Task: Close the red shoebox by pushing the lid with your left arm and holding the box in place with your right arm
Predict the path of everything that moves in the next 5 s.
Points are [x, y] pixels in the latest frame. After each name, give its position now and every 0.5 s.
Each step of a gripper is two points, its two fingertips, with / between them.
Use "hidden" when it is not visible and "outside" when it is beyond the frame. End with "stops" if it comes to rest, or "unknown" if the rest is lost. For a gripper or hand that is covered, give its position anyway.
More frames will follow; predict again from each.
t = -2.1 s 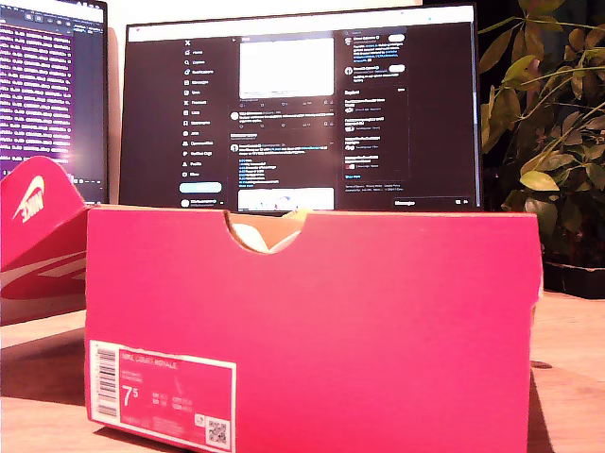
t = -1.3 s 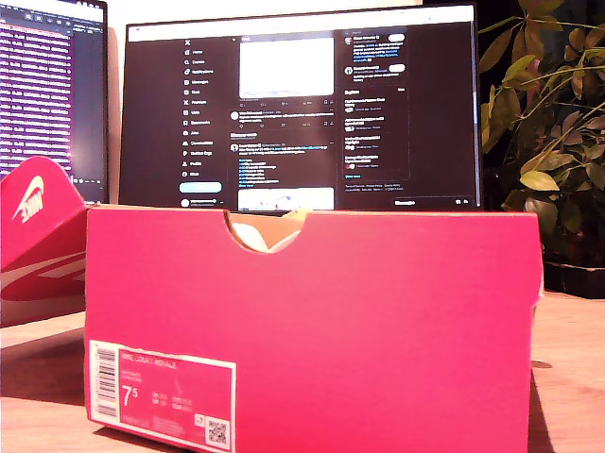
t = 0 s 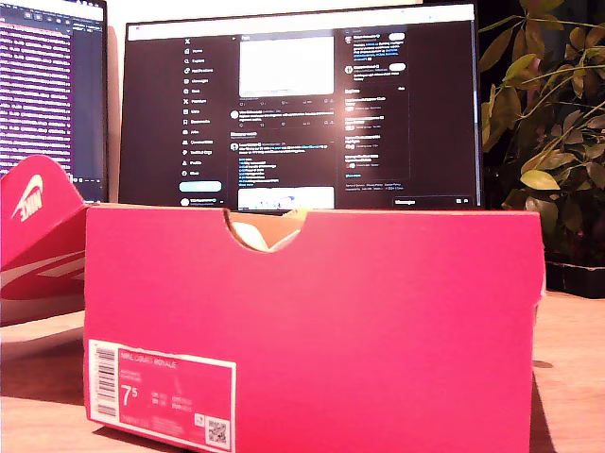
red shoebox: [288, 316] [288, 316] [288, 314] [290, 310] [296, 301] [294, 273] [295, 259] [294, 267] [310, 315] [310, 316] [309, 321]
right gripper: outside [536, 294]/[541, 289] [503, 304]/[509, 295] [501, 306]/[507, 297] [503, 306]/[509, 297] [503, 306]/[509, 297] [498, 301]/[504, 293] [480, 281]/[488, 274] outside [507, 114]/[514, 109] [512, 103]/[519, 97]

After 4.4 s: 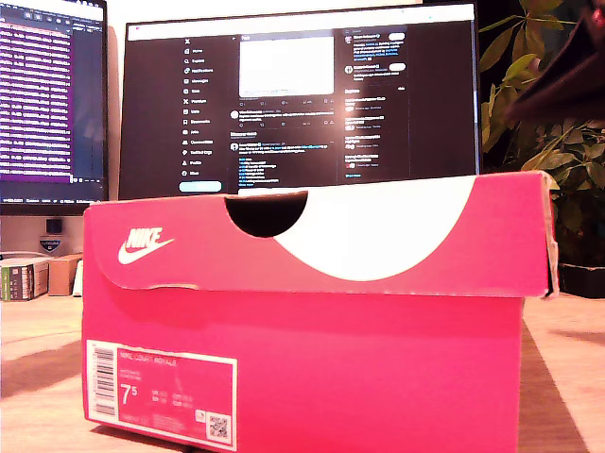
red shoebox: [310, 315] [309, 320] [309, 325] stops
right gripper: [506, 116]/[513, 111] [511, 105]/[518, 99] [517, 94]/[522, 87] outside outside outside outside outside outside outside outside

